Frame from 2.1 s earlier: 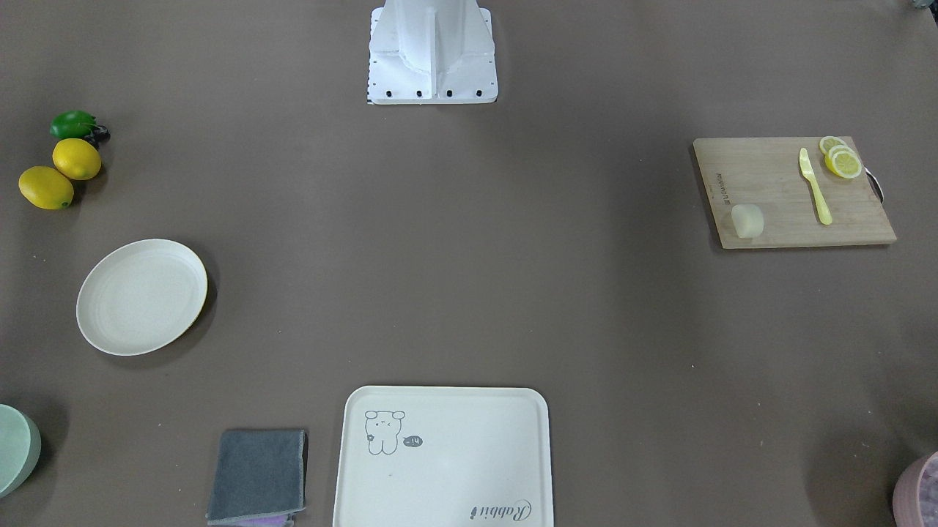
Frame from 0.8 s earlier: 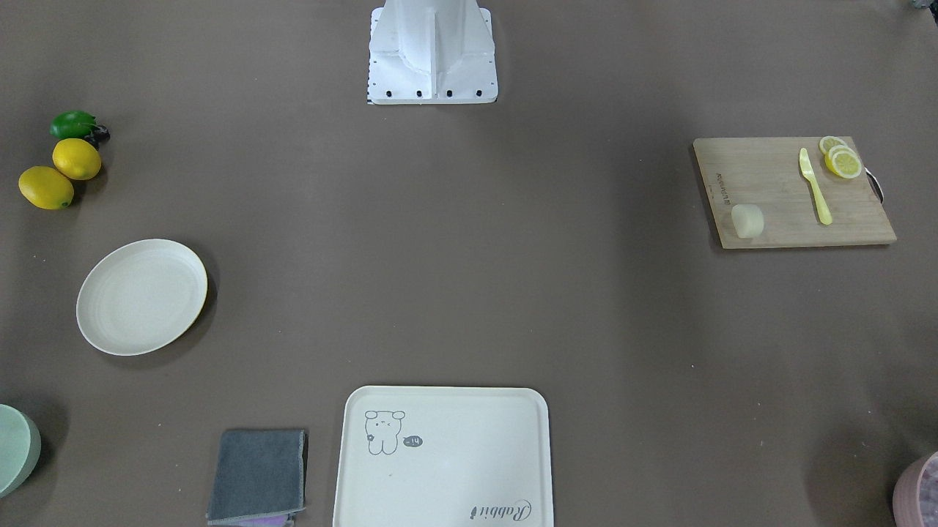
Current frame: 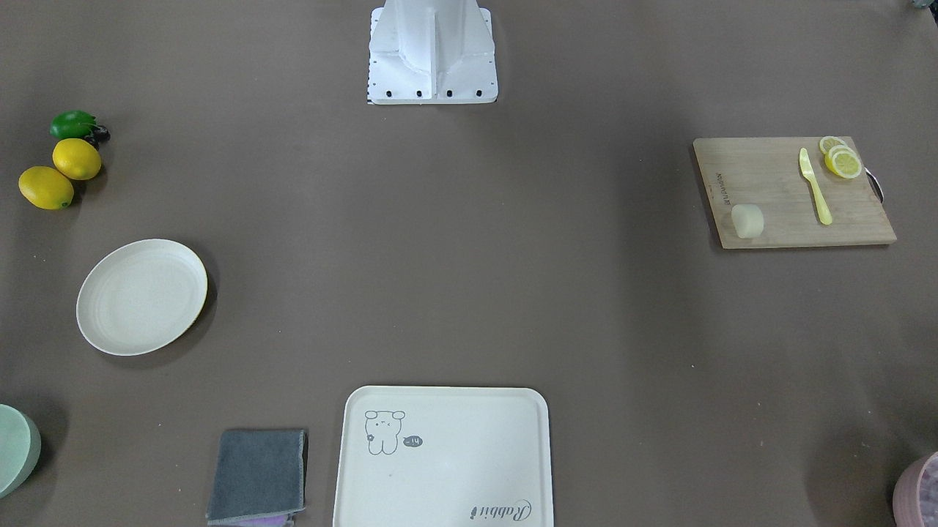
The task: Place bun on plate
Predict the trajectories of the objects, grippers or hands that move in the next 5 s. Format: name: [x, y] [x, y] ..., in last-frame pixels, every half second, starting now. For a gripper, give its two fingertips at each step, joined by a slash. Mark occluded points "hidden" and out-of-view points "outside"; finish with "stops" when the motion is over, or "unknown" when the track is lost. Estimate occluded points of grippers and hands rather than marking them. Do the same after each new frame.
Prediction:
robot's right gripper: outside outside outside outside outside outside [18, 254]/outside [102, 246]/[40, 259] [98, 257]/[41, 267] [106, 290]/[52, 297] [108, 294]/[57, 299]

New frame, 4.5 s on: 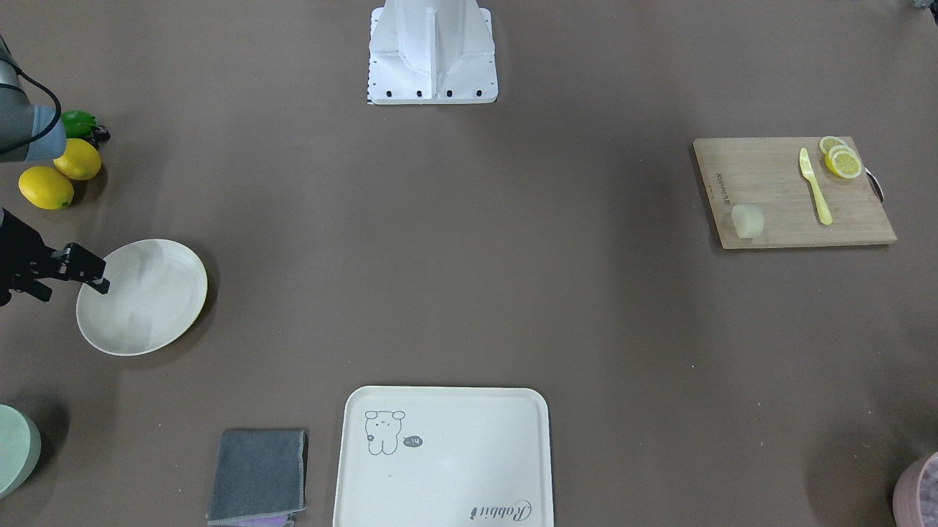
round cream plate: [142, 297] [145, 295] [148, 293] [172, 288] [262, 276] [351, 265] [395, 258] [426, 253] [456, 247] stops
robot's left gripper: outside outside outside outside outside outside outside outside outside [860, 213]/[820, 219] [785, 215]/[743, 220]
robot's right gripper: [106, 291]/[52, 298] [108, 294]/[58, 299] [103, 297]/[84, 299] [103, 297]/[99, 297] [160, 301]/[158, 301] [287, 277]/[285, 278] [385, 245]/[383, 246] [403, 248]/[401, 248] [414, 249]/[391, 255] [400, 256]/[350, 269] [375, 263]/[323, 276]

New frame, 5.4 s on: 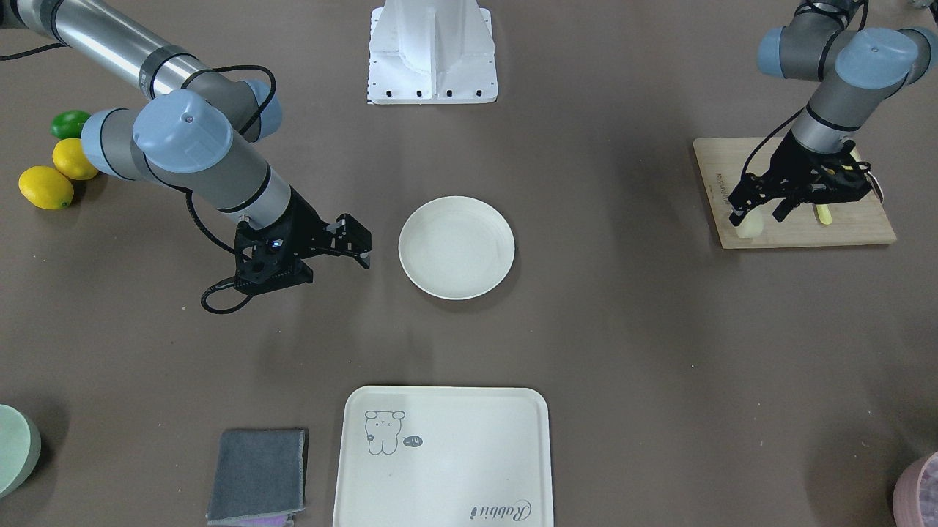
pale steamed bun: [746, 221] [747, 221] [748, 221] [749, 221] [747, 221] [733, 229] [695, 254] [610, 256] [504, 247] [471, 245] [459, 245]
robot's left gripper: [775, 221]/[734, 224] [773, 222]/[738, 225] [770, 225]/[741, 227] [763, 226]/[740, 228] [757, 228]/[744, 228] [755, 230]/[744, 230] [720, 260]/[708, 261] [597, 256]/[585, 258] [500, 241]/[487, 242] [463, 258]/[452, 258] [459, 248]/[439, 249]
robot's right gripper: [367, 265]/[315, 278] [365, 266]/[313, 280] [364, 266]/[312, 280] [357, 265]/[304, 278] [353, 261]/[300, 275] [343, 250]/[290, 265] [315, 248]/[262, 262] [216, 269]/[161, 284] [76, 274]/[18, 285] [44, 258]/outside [42, 255]/outside

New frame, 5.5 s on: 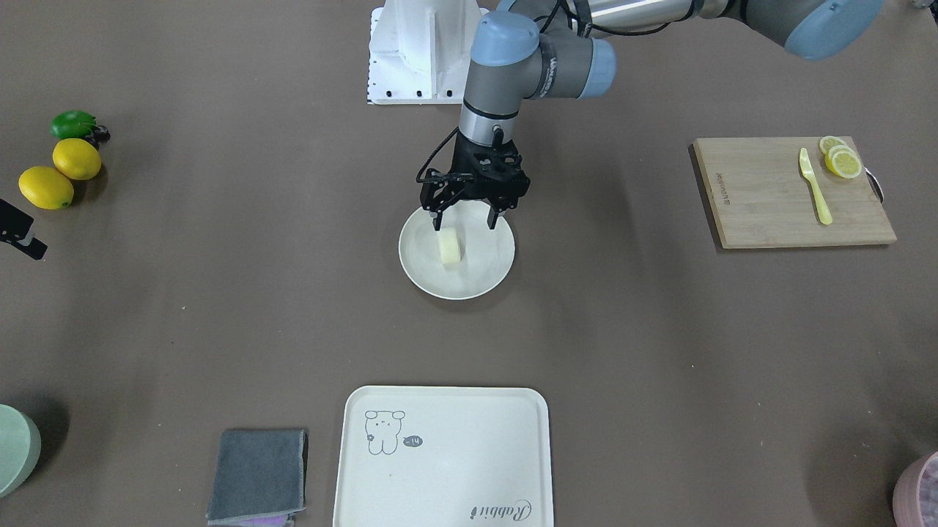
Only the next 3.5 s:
robot's left gripper: [486, 229]/[436, 230] [572, 257]/[513, 259] [668, 293]/[606, 298] [793, 297]/[728, 302] outside/[895, 271] outside outside outside
robot's right gripper: [41, 255]/outside [33, 239]/outside outside outside outside outside stops

